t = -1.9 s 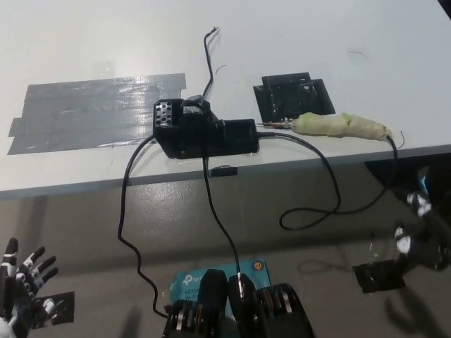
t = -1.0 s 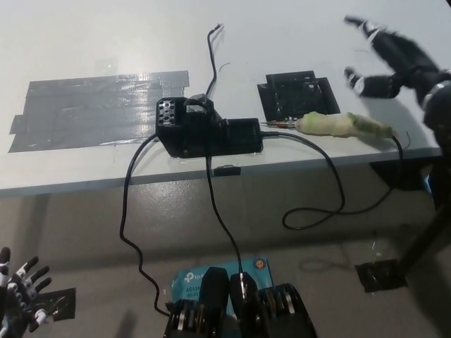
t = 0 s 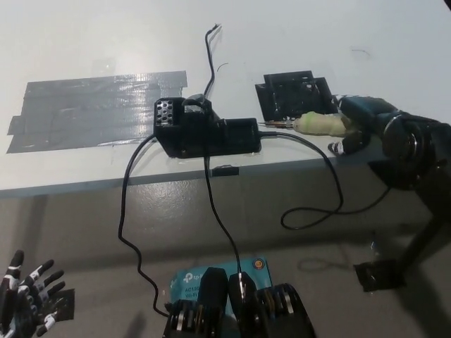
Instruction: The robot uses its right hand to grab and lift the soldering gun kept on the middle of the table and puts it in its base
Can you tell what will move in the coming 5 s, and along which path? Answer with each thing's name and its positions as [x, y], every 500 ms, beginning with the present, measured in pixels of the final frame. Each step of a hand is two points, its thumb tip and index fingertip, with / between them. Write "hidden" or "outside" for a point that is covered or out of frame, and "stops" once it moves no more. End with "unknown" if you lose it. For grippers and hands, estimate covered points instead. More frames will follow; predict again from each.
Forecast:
soldering iron with taped handle: [335, 126] [335, 126] [333, 130] [336, 130] [340, 129] [345, 132] [345, 136] [349, 141] [357, 145] [369, 123] [345, 84]
left hand: [39, 334]/[20, 251] [45, 334]/[30, 251] [49, 337]/[43, 253] [60, 337]/[56, 261] [65, 337]/[61, 264] [71, 337]/[70, 268] [76, 337]/[76, 272] [76, 337]/[79, 275] stops
right hand: [329, 147]/[331, 101] [330, 144]/[327, 103] [323, 155]/[317, 114] [326, 155]/[320, 115] [330, 153]/[324, 113] [335, 157]/[330, 116] [337, 157]/[328, 115] [340, 153]/[330, 114] [351, 157]/[336, 120] [364, 137]/[346, 103] [339, 103]/[317, 66]

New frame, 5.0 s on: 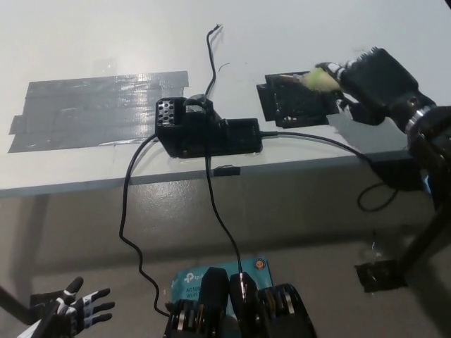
soldering iron with taped handle: [345, 84] [312, 83] [288, 84] [284, 86] [282, 94] [278, 95] [272, 97] [266, 94] [260, 90] [247, 90] [240, 87]
left hand: [76, 337]/[80, 278] [78, 337]/[83, 277] [80, 337]/[87, 277] [80, 337]/[87, 276] [83, 337]/[89, 273] [88, 337]/[95, 274] [95, 337]/[103, 275] [103, 337]/[112, 276] [113, 337]/[123, 274] [125, 337]/[135, 273] [132, 337]/[144, 275]
right hand: [339, 103]/[317, 66] [311, 103]/[281, 68] [290, 106]/[256, 71] [288, 107]/[254, 74] [283, 114]/[251, 83] [278, 116]/[248, 85] [271, 117]/[241, 87] [265, 114]/[233, 87] [260, 111]/[227, 85] [247, 110]/[216, 86] [241, 107]/[208, 84]

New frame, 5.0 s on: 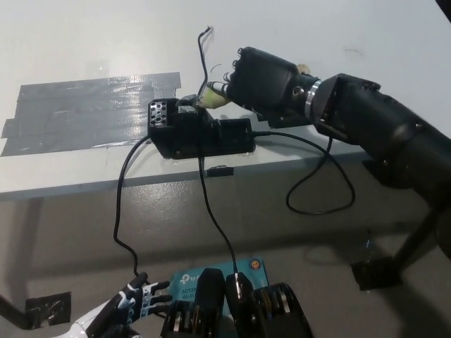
left hand: [132, 337]/[144, 275] [134, 337]/[150, 277] [135, 337]/[151, 277] [131, 337]/[148, 276] [128, 337]/[144, 284] [124, 337]/[141, 288] [115, 337]/[132, 284] [96, 337]/[107, 273] [85, 337]/[94, 267] [79, 337]/[89, 265] [76, 337]/[84, 261]
right hand: [241, 107]/[208, 84] [235, 108]/[192, 80] [226, 112]/[185, 80] [217, 124]/[173, 89] [235, 100]/[185, 46] [338, 206]/[313, 153] [407, 284]/[405, 232] [414, 282]/[421, 244] [415, 282]/[416, 249] [413, 284]/[408, 251] [410, 283]/[406, 248]

